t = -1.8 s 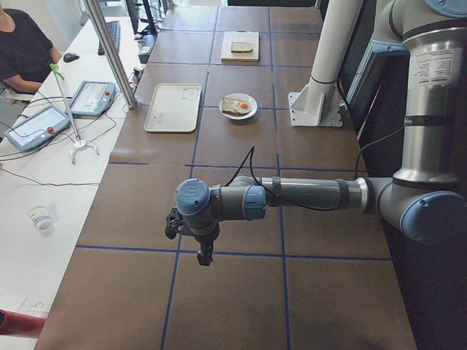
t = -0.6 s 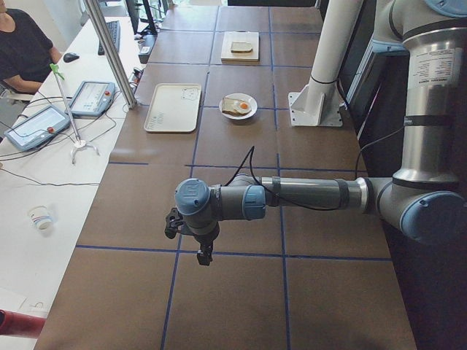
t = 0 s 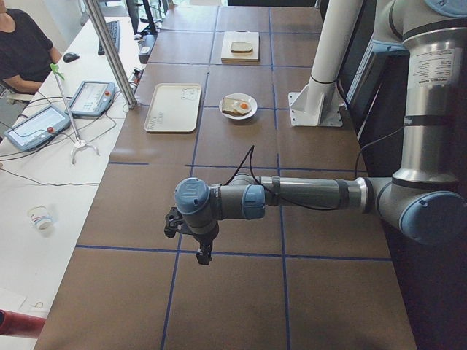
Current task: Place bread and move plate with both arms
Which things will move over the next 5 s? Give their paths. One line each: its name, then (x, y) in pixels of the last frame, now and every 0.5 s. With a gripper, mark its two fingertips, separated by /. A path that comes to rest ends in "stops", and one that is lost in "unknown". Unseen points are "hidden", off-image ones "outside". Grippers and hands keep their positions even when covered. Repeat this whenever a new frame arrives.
robot's left gripper: (209, 259)/(215, 233) (208, 258)/(214, 231) (208, 256)/(214, 230) (206, 253)/(211, 227) (205, 252)/(211, 226) (203, 251)/(209, 225) (203, 251)/(209, 225) (203, 251)/(209, 225) (201, 249)/(208, 223) stops
robot's right gripper: (238, 3)/outside (235, 2)/outside (233, 11)/(233, 8) (236, 28)/(237, 24) (239, 44)/(240, 39) (238, 50)/(240, 45) (242, 48)/(243, 43) (242, 48)/(243, 43) (242, 49)/(243, 45) stops

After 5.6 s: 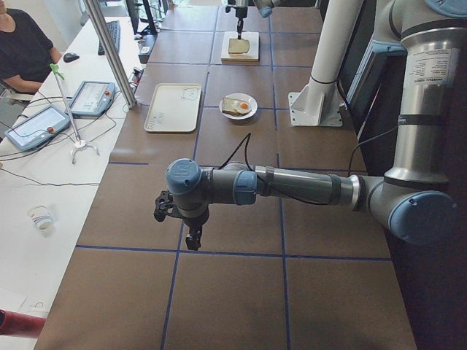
plain bread slice: (239, 46) (233, 48) (227, 50) (221, 52) (229, 67) (234, 82) (237, 95) (237, 99) stops
robot's left gripper: (198, 246)/(205, 220) (198, 245)/(204, 220) (196, 240)/(201, 215) (192, 225)/(196, 201) (192, 219)/(197, 196) (192, 216)/(196, 193) (192, 216)/(196, 193) (192, 216)/(196, 193) (190, 214)/(195, 191) (189, 208)/(193, 185) (194, 183)/(197, 162)
robot's right gripper: (240, 42)/(240, 42) (236, 36)/(236, 36) (225, 32)/(225, 32) (223, 45)/(223, 45) (236, 70)/(236, 70) (240, 85)/(240, 85) (238, 90)/(238, 90) (237, 95)/(237, 95) (239, 98)/(238, 98) (237, 96)/(236, 95) (226, 78)/(226, 75)

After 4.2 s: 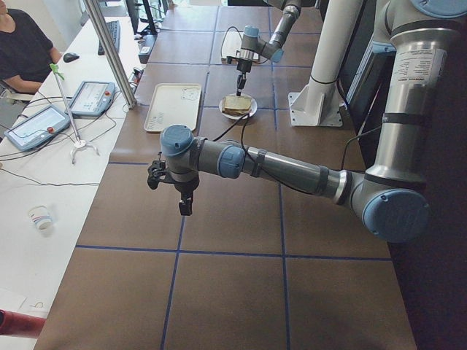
robot's left gripper: (190, 213)/(194, 190) (191, 201)/(195, 179) (196, 175)/(198, 154) (204, 152)/(205, 132) (212, 137)/(210, 118) (221, 130)/(218, 113) (229, 122)/(227, 111) (234, 122)/(233, 114) (237, 122)/(235, 114) (239, 121)/(238, 114) (242, 120)/(241, 113)
robot's right gripper: (239, 98)/(239, 98) (234, 91)/(233, 90) (224, 72)/(224, 68) (223, 56)/(221, 49) (222, 41)/(219, 35) (223, 32)/(219, 26) (223, 30)/(219, 25) stops

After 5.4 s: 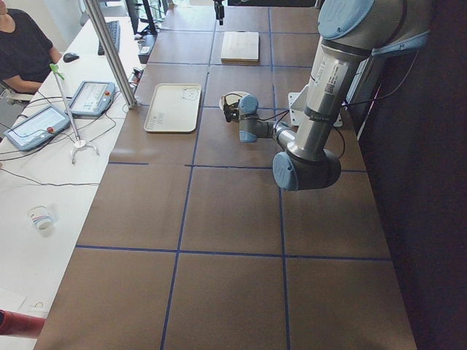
plain bread slice: (236, 101) (232, 94) (229, 88) (216, 87) (195, 91) (174, 94) (168, 97) stops
white round plate: (237, 104) (234, 98) (231, 93) (220, 92) (199, 95) (178, 99) (172, 101) stops
toast with fried egg: (236, 104) (232, 98) (229, 92) (217, 91) (196, 95) (175, 99) (169, 101) stops
robot's left gripper: (242, 118)/(241, 113) (242, 113)/(242, 111) (241, 102)/(241, 101) (229, 90)/(229, 89) (208, 91)/(207, 91) (187, 99)/(187, 99) (184, 106)/(183, 105) (185, 110)/(181, 106) (194, 118)/(184, 104) (199, 125)/(193, 109) (194, 143)/(192, 126)
robot's right gripper: (222, 28)/(219, 23) (222, 27)/(219, 22) (221, 22)/(219, 17) (219, 20)/(217, 13) (224, 13)/(222, 6) (229, 7)/(226, 1) (229, 6)/(227, 1) (229, 6)/(226, 0) (229, 6)/(226, 0) (230, 6)/(229, 1) (236, 9)/(235, 3)

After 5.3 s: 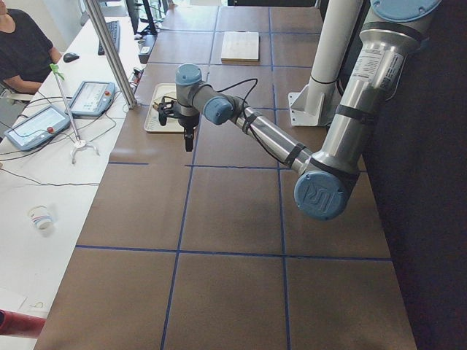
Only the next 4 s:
robot's left gripper: (187, 155)/(187, 138) (177, 186)/(183, 166) (181, 232)/(189, 207) (202, 258)/(208, 232) (206, 262)/(211, 235) stops

